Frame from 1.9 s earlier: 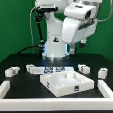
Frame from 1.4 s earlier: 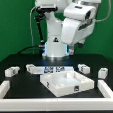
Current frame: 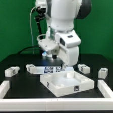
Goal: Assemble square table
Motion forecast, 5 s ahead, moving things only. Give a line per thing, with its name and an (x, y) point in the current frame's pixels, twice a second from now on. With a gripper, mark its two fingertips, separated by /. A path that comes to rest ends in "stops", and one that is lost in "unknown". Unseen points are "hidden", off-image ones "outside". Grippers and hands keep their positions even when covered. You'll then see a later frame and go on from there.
white square tabletop: (66, 82) (66, 82) (66, 82) (66, 82) (65, 82) (66, 81) (66, 82) (67, 85) (70, 88) (77, 90) (82, 91)
gripper: (63, 66)/(55, 58) (59, 69)/(49, 61) (55, 72)/(45, 67) (58, 78)/(49, 72) (55, 77)/(50, 74) (52, 76)/(51, 75) (53, 76)/(52, 75) (58, 79)/(57, 78) (60, 80)/(60, 79) (66, 82)/(66, 81) (74, 84)/(74, 82)

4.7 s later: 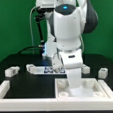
gripper: (72, 83)/(72, 82) (74, 84)/(74, 82) (75, 85)/(73, 80) (75, 87)/(73, 77) (75, 87)/(73, 76) (79, 73)/(84, 65) (80, 73)/(88, 66) (86, 70)/(100, 68) (89, 69)/(105, 70) (94, 70)/(109, 71) (91, 72)/(106, 73)

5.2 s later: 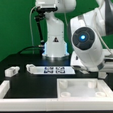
white table leg: (103, 73) (103, 73) (104, 73) (103, 71) (97, 59) (96, 56) (93, 58) (90, 59) (98, 60) (104, 62) (105, 65)
gripper: (92, 72)/(107, 73) (97, 73)/(111, 74) (102, 73)/(109, 73) (102, 73)/(108, 73) (96, 62)/(102, 62) (95, 56)/(102, 55) (86, 55)/(94, 54) (84, 59)/(92, 57) (99, 57)/(108, 55) (99, 59)/(108, 58) (100, 59)/(109, 58)

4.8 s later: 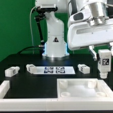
white table leg: (105, 63) (104, 69) (103, 78) (102, 81) (102, 85) (101, 85) (101, 85) stops
gripper: (100, 59)/(109, 57) (100, 64)/(109, 63) (98, 73)/(107, 72) (97, 77)/(106, 76) (97, 81)/(106, 79) (95, 81)/(108, 79) (92, 81)/(111, 79) (89, 79)/(109, 76) (89, 81)/(109, 78) (91, 81)/(111, 79) (96, 80)/(106, 80)

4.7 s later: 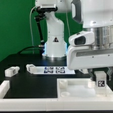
gripper: (96, 81)/(106, 79) (96, 80)/(105, 80) (97, 79)/(104, 81) (99, 79)/(103, 82) (96, 79)/outside (94, 81)/outside (98, 81)/(109, 80) (99, 80)/(106, 82) (100, 80)/(104, 82) (94, 81)/(111, 82) (93, 82)/outside

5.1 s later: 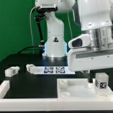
white table leg: (102, 86) (101, 86) (99, 86) (100, 86) (101, 86) (101, 86) (102, 86) (102, 86) (101, 87) (100, 87) (100, 87)
gripper: (93, 82)/outside (97, 82)/(106, 82) (97, 81)/(102, 84) (97, 81)/(108, 84) (93, 82)/outside (94, 84)/(111, 81) (98, 82)/(107, 82) (99, 81)/(106, 84) (101, 81)/(104, 84) (103, 81)/(101, 85) (104, 79)/(105, 86)

